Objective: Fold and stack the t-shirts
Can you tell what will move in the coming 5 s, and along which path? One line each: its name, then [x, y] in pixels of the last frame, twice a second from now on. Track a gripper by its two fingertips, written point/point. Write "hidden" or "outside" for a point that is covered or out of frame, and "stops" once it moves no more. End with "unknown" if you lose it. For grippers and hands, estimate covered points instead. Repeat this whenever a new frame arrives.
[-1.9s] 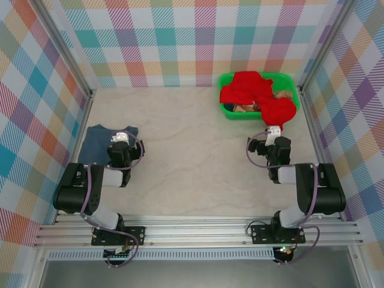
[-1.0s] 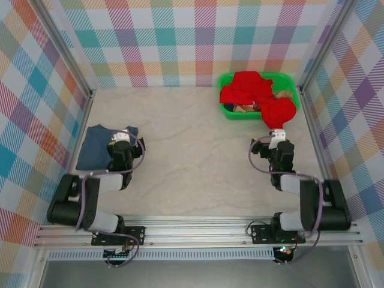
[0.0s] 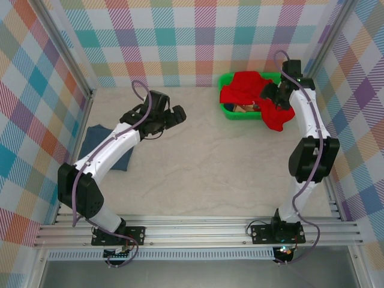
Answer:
red t-shirt with teddy bear print: [257, 97] [257, 97] [253, 96] [235, 88] [229, 97] [231, 119] [230, 128] [230, 130] [226, 125] [213, 109] [199, 97]
robot's left gripper: [161, 124]/[179, 115] [164, 125]/[181, 116] [163, 126]/[181, 117] [152, 110]/[169, 98] [128, 112]/[145, 97] [186, 127]/[203, 114] [205, 120]/[217, 111] [210, 119]/[217, 113] [208, 107]/[208, 107] [194, 52]/[194, 52] [174, 11]/[174, 11]
robot's right gripper: [264, 97]/[278, 104] [258, 106]/[267, 110] [263, 100]/[263, 100] [221, 55]/[221, 55] [214, 80]/[214, 80] [230, 153]/[236, 154] [244, 126]/[257, 134] [242, 119]/[253, 128] [245, 120]/[256, 127] [249, 111]/[259, 118] [249, 109]/[259, 115]

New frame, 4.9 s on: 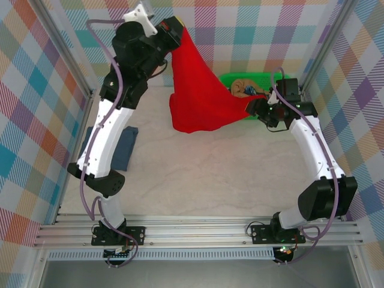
red t-shirt with teddy bear print: [202, 97] [188, 101] [162, 115] [156, 124] [155, 125] [155, 125] [155, 125] [155, 125] [157, 125] [160, 122] [184, 112]
robot's left gripper: [177, 19]/[177, 19] [165, 1]/[166, 0] [99, 45]/[99, 45] [129, 115]/[137, 109] [115, 153]/[122, 145] [123, 145]/[124, 145] [119, 116]/[119, 116] [116, 143]/[123, 134] [119, 151]/[127, 143] [121, 138]/[121, 138] [105, 79]/[105, 79]
robot's right gripper: [249, 110]/[259, 117] [249, 108]/[259, 115] [235, 116]/[245, 122] [221, 127]/[232, 132] [208, 137]/[219, 142] [207, 130]/[217, 136] [204, 126]/[212, 131] [205, 124]/[205, 124] [206, 116]/[206, 116] [207, 119]/[207, 119] [223, 90]/[223, 90]

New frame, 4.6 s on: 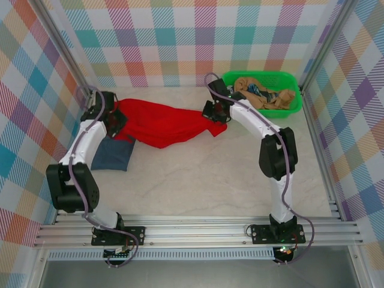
red t-shirt with teddy bear print: [160, 122] [190, 109] [219, 96] [236, 90] [201, 114] [177, 129] [177, 129] [177, 129] [177, 129] [183, 135] [188, 141]
robot's left gripper: [120, 125]/[120, 125] [103, 71]/[103, 71] [127, 42]/[127, 42] [140, 24]/[140, 24] [131, 115]/[141, 109] [141, 163]/[146, 159] [143, 163]/[148, 158] [144, 168]/[152, 161] [147, 161]/[147, 161] [126, 143]/[126, 143] [136, 169]/[146, 164]
robot's right gripper: [209, 116]/[209, 116] [228, 83]/[228, 83] [267, 63]/[267, 63] [263, 75]/[263, 75] [176, 161]/[189, 167] [234, 145]/[243, 150] [233, 151]/[239, 154] [232, 157]/[237, 160] [240, 153]/[240, 153] [265, 141]/[265, 141] [276, 154]/[276, 154]

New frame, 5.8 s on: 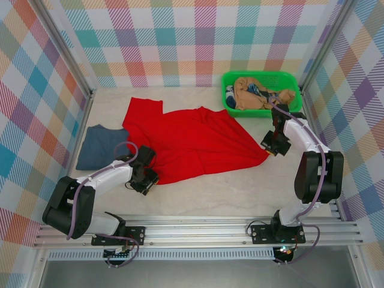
red t-shirt with teddy bear print: [187, 142] [187, 142] [186, 145] [185, 148] [184, 151] [184, 151] [184, 151] [183, 141] [189, 107] [190, 96] [192, 91]
robot's left gripper: [149, 190]/[155, 184] [155, 179]/[160, 172] [156, 188]/[160, 183] [136, 159]/[136, 159] [119, 174]/[119, 174] [118, 175]/[118, 175] [119, 175]/[120, 175] [124, 162]/[124, 162] [111, 69]/[111, 69] [50, 10]/[50, 10] [110, 20]/[110, 20]
robot's right gripper: [271, 153]/[271, 153] [271, 153]/[271, 153] [270, 153]/[270, 153] [266, 154]/[266, 154] [258, 177]/[265, 181] [251, 190]/[259, 195] [249, 188]/[256, 193] [252, 171]/[252, 171] [277, 67]/[277, 67] [327, 42]/[327, 42] [295, 26]/[295, 26]

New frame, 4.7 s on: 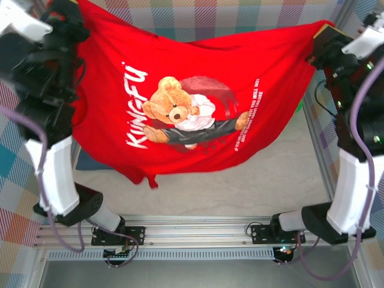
red t-shirt with teddy bear print: [189, 100] [194, 85] [187, 53] [194, 143] [195, 143] [193, 149] [192, 152] stops
green plastic laundry basket: [262, 94] [262, 94] [262, 94] [262, 94] [262, 94] [262, 94] [262, 94] [262, 94] [262, 94] [273, 94] [281, 94]
robot's left gripper: outside [110, 20]/[110, 20] [83, 37]/[83, 37] [137, 197]/[137, 197] [135, 193]/[135, 192] [122, 191]/[122, 191] [119, 198]/[124, 193] [136, 165]/[139, 160] [162, 146]/[165, 143] [163, 144]/[166, 141] [166, 148]/[169, 145]
robot's right gripper: [324, 27]/[324, 27] [294, 25]/[294, 25] [304, 54]/[304, 54] [263, 177]/[263, 177] [269, 179]/[269, 179] [268, 185]/[268, 185] [268, 189]/[272, 193] [261, 145]/[266, 149] [212, 105]/[217, 108] [221, 99]/[226, 102] [222, 106]/[231, 109]

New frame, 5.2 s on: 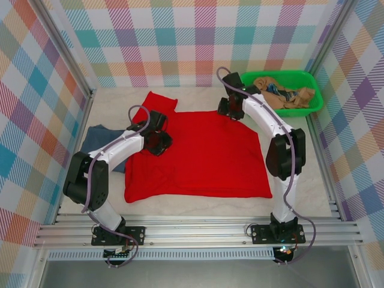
red t-shirt with teddy bear print: [192, 153] [192, 153] [193, 152] [193, 152] [193, 152] [193, 152] [189, 128] [187, 104] [181, 83] [175, 59] [185, 110]
robot's left gripper: [166, 148]/[169, 146] [156, 150]/[159, 148] [148, 157]/[151, 154] [118, 198]/[128, 190] [123, 203]/[131, 196] [129, 195]/[130, 195] [120, 142]/[120, 142] [82, 62]/[82, 62] [103, 46]/[103, 46] [79, 24]/[79, 24] [129, 156]/[129, 156]
robot's right gripper: [223, 113]/[232, 115] [228, 119]/[235, 119] [241, 112]/[248, 112] [253, 160]/[265, 166] [260, 191]/[270, 200] [262, 192]/[264, 195] [263, 136]/[263, 136] [295, 69]/[295, 69] [277, 52]/[277, 52] [276, 39]/[276, 39] [257, 145]/[257, 145]

